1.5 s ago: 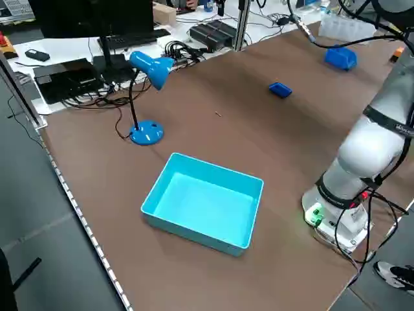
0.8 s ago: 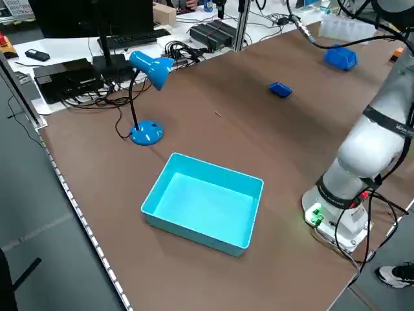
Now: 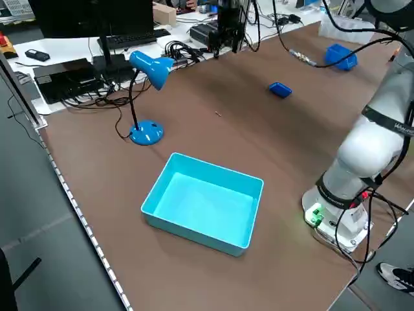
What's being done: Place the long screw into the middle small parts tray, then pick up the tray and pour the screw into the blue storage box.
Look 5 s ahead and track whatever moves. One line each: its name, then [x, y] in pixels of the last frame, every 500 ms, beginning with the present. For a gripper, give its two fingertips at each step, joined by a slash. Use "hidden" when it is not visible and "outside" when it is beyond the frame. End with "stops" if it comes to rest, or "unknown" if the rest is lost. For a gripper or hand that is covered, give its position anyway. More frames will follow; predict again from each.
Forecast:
long screw: [218, 114] [218, 114] [218, 114] [218, 114] [218, 114] [218, 114] [218, 114] [218, 113] [218, 112] [218, 110] [233, 99]
left gripper: [216, 58]/[235, 52] [215, 76]/[232, 69] [215, 94]/[229, 86] [215, 107]/[227, 99] [216, 113]/[227, 106] [216, 116]/[226, 109] [216, 115]/[224, 110] [216, 114]/[223, 109] [216, 112]/[221, 109] [217, 110]/[220, 108] [232, 99]/[234, 98]

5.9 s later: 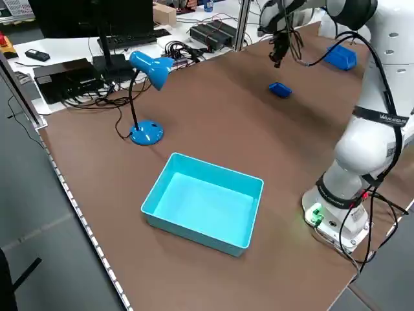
long screw: [278, 67] [281, 75] [285, 82] [280, 86] [279, 87] stops
left gripper: [276, 67]/[279, 67] [280, 75]/[282, 74] [283, 82]/[286, 82] [278, 86]/[281, 84] [265, 71]/[272, 68] [250, 52]/[261, 47] [234, 32]/[251, 27] [230, 19]/[250, 12] stops
right gripper: outside outside outside outside outside outside [323, 27]/[328, 28] [301, 57]/[306, 59] [294, 71]/[298, 73] [287, 84]/[291, 88] [285, 87]/[289, 91]

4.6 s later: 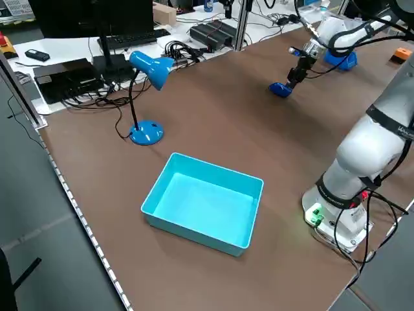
long screw: [279, 89] [279, 89] [279, 89] [278, 88] [277, 88] [276, 79] [274, 66] [292, 50] [314, 39] [333, 37] [341, 39]
small blue parts tray: [280, 90] [280, 90] [280, 90] [279, 89] [278, 88] [276, 79] [275, 65] [292, 50] [314, 39] [334, 36] [342, 38]
right gripper: [285, 87]/[289, 91] [285, 87]/[289, 91] [285, 87]/[287, 90] [284, 87]/[286, 89] [284, 85]/[286, 86] [283, 76]/[285, 78] [282, 63]/[284, 64] [300, 47]/[302, 49] [321, 36]/[323, 37] [339, 32]/[341, 33] [345, 34]/[347, 34]

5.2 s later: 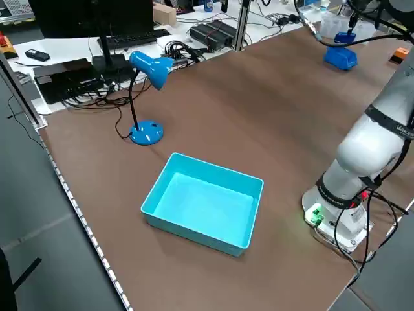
right gripper: [348, 34]/[350, 35] [352, 34]/[354, 34] [351, 33]/[353, 34] [350, 32]/[352, 33] [349, 30]/[351, 30] [348, 28]/[350, 29] [348, 28]/[350, 29] [348, 29]/[350, 30] [347, 28]/[349, 29] [344, 26]/[346, 27] [342, 24]/[344, 25]

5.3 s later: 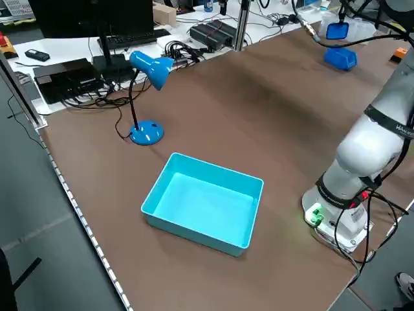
small blue parts tray: [337, 31] [319, 38] [302, 48] [291, 70] [282, 88] [280, 89] stops
right gripper: [340, 23]/[342, 24] [324, 32]/[326, 33] [309, 44]/[311, 45] [298, 66]/[300, 68] [288, 84]/[290, 86] [286, 85]/[288, 86] [283, 86]/[285, 87] [282, 84]/[285, 87] [297, 59]/[300, 62] [312, 34]/[316, 36] outside

